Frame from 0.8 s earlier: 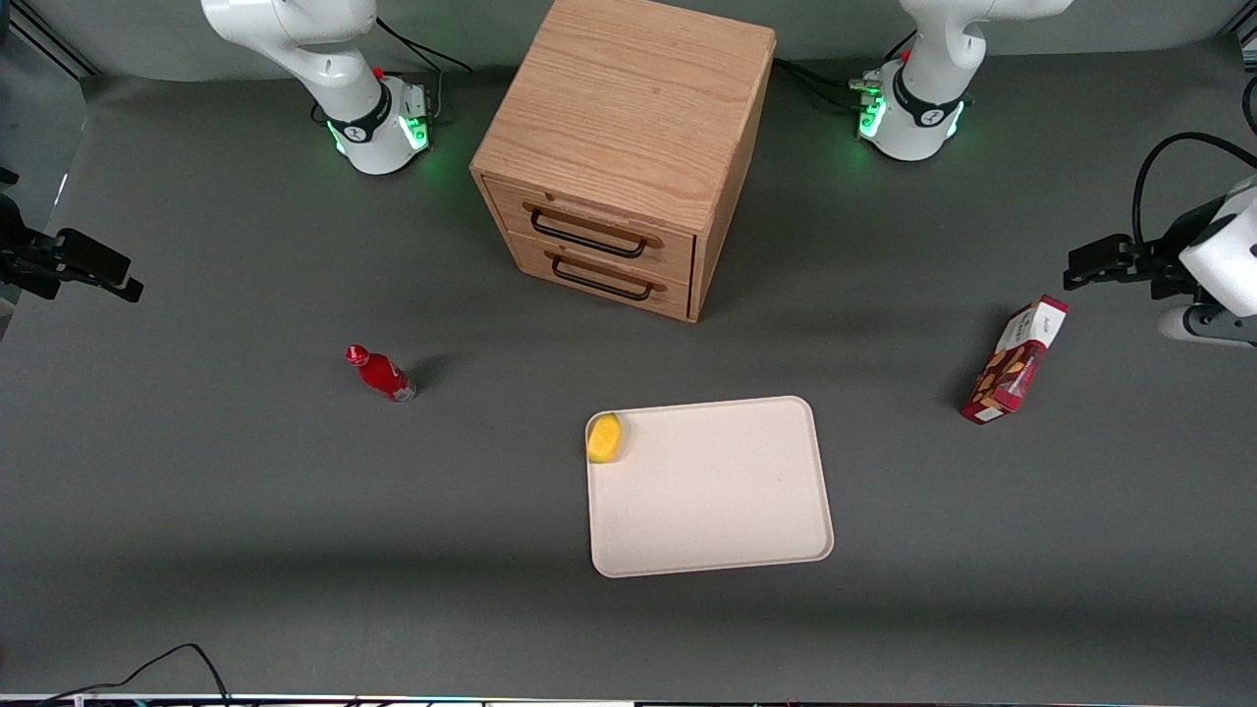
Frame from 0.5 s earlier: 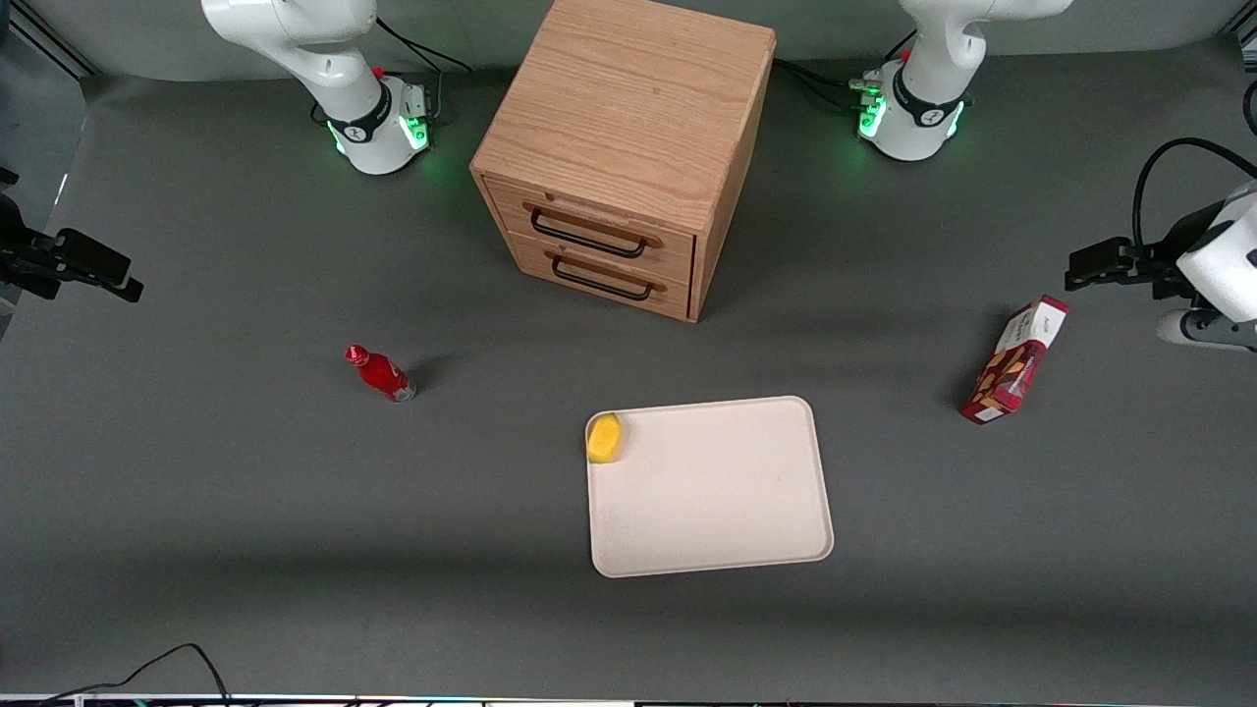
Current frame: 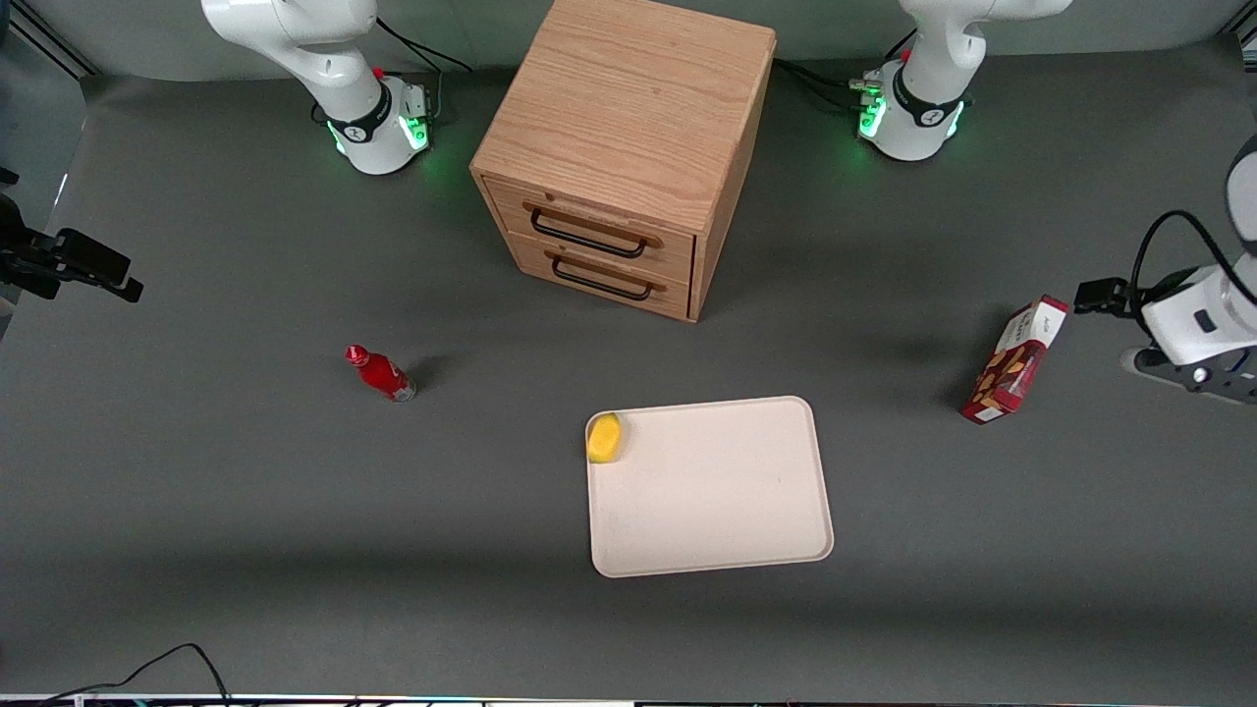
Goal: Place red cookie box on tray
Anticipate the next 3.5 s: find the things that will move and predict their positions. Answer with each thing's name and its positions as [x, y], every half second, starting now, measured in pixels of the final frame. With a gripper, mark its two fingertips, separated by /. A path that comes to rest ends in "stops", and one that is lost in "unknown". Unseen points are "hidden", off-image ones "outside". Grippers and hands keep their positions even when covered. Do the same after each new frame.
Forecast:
red cookie box: [1014, 359] [1014, 359] [1016, 359] [1064, 316] [938, 374] [798, 466] stops
right gripper: [1074, 302]/[1076, 312] [1002, 332]/[1023, 354] [998, 344]/[1027, 354] [1050, 304]/[1068, 317] [919, 367]/[941, 372] [772, 462]/[804, 458] [792, 448]/[817, 444] [949, 314]/[955, 328]

